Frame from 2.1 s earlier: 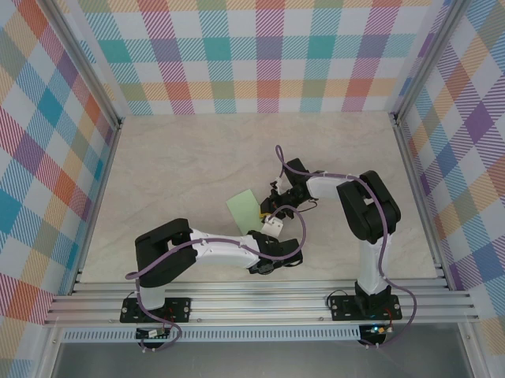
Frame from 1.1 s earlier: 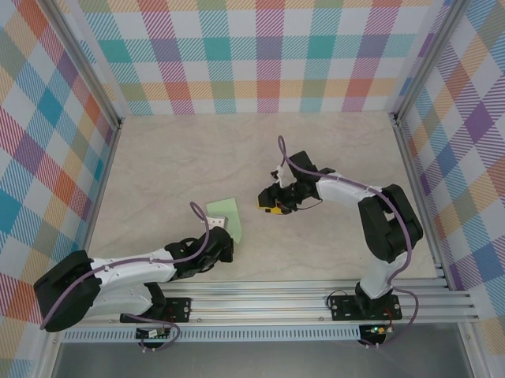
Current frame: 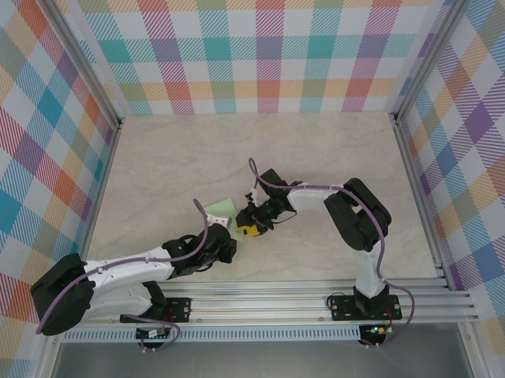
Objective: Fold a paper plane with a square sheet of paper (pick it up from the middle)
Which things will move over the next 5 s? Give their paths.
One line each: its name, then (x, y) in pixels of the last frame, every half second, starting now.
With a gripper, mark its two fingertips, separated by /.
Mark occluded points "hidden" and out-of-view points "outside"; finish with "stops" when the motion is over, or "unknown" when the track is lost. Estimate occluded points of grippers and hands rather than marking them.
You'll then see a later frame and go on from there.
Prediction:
robot's left gripper: (229, 242)/(233, 243) (219, 236)/(232, 238) (214, 234)/(224, 232) (224, 230)/(233, 229) (227, 241)/(244, 246) (232, 234)/(242, 238) (232, 237)/(232, 237) (221, 236)/(221, 236) (227, 239)/(227, 239) (237, 237)/(238, 237) (232, 237)/(232, 237)
robot's right gripper: (236, 230)/(243, 233) (242, 232)/(242, 232) (247, 232)/(247, 232) (241, 230)/(242, 231) (239, 228)/(239, 228) (238, 228)/(240, 229) (238, 227)/(245, 230) (233, 209)/(238, 210) (223, 212)/(228, 212) (234, 215)/(239, 215) (222, 215)/(228, 215)

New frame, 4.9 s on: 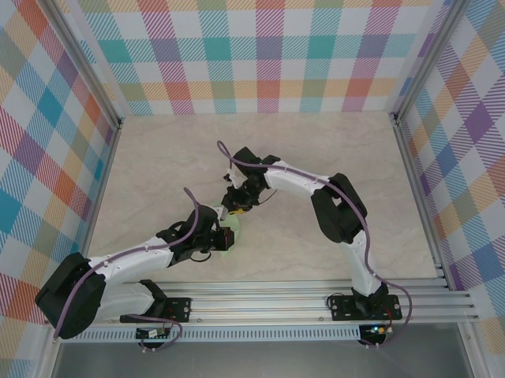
light green sheet of paper: (222, 225) (223, 224) (233, 227) (233, 227) (235, 225) stops
robot's left gripper: (233, 237)/(233, 237) (232, 239)/(232, 239) (238, 238)/(238, 238) (233, 240)/(234, 240) (238, 238)/(239, 238) (236, 243)/(236, 243) (236, 241)/(236, 241) (236, 241)/(236, 241) (237, 246)/(238, 246) (237, 247)/(237, 247) (233, 242)/(234, 242)
robot's right gripper: (225, 214)/(230, 214) (229, 223)/(233, 222) (245, 229)/(250, 228) (237, 220)/(242, 219) (239, 225)/(243, 224) (237, 225)/(240, 225) (232, 231)/(234, 231) (237, 239)/(239, 239) (238, 234)/(241, 234) (246, 227)/(249, 227) (246, 227)/(249, 227)

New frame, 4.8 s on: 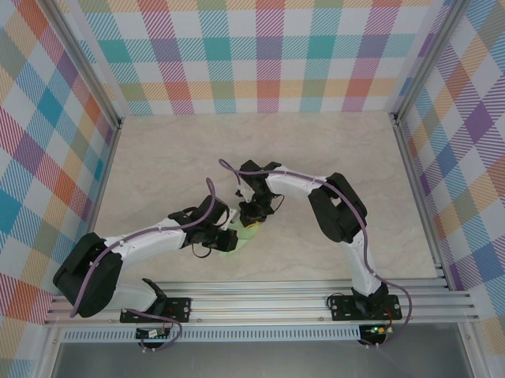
robot's left gripper: (234, 243)/(235, 244) (231, 240)/(233, 240) (232, 238)/(234, 238) (234, 234)/(236, 235) (231, 239)/(242, 243) (231, 238)/(251, 253) (234, 238)/(248, 253) (232, 238)/(245, 251) (236, 247)/(239, 250) (247, 241)/(247, 241) (241, 242)/(246, 244)
robot's right gripper: (246, 227)/(249, 227) (246, 227)/(249, 227) (245, 227)/(248, 226) (246, 226)/(249, 225) (246, 218)/(250, 218) stops

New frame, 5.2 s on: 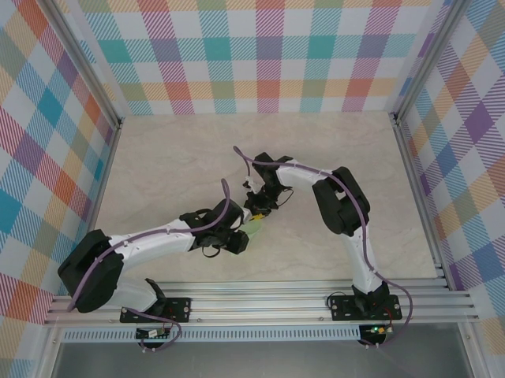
robot's left gripper: (240, 241)/(244, 243) (239, 236)/(240, 236) (235, 238)/(235, 238) stops

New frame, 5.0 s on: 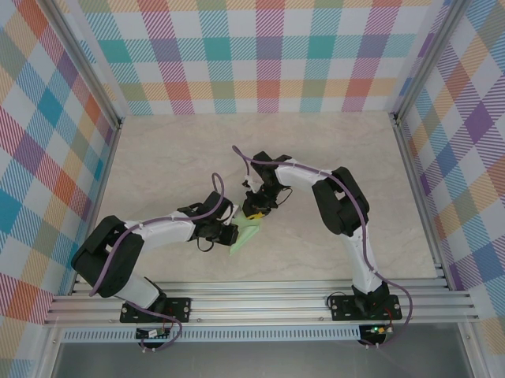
robot's right gripper: (246, 218)/(251, 218) (250, 209)/(254, 209) (246, 229)/(247, 230) (245, 234)/(247, 234) (246, 230)/(249, 231) (251, 229)/(253, 229) (253, 224)/(256, 225) (254, 220)/(257, 221) (248, 220)/(250, 220) (245, 231)/(247, 232) (245, 231)/(247, 232)

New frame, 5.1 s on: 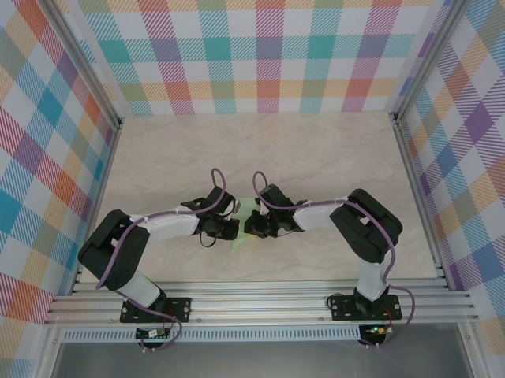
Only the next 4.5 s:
robot's left gripper: (233, 233)/(234, 233) (231, 231)/(231, 231) (228, 230)/(228, 230) (227, 229)/(227, 229) (227, 230)/(227, 230) (227, 231)/(227, 231) (222, 231)/(231, 232) (218, 230)/(226, 230) (230, 231)/(233, 231) (231, 236)/(234, 236)
robot's right gripper: (245, 231)/(247, 232) (244, 230)/(247, 231) (237, 234)/(239, 234) (230, 235)/(231, 236) (234, 235)/(236, 236) (238, 223)/(240, 224) (243, 226)/(245, 227) stops

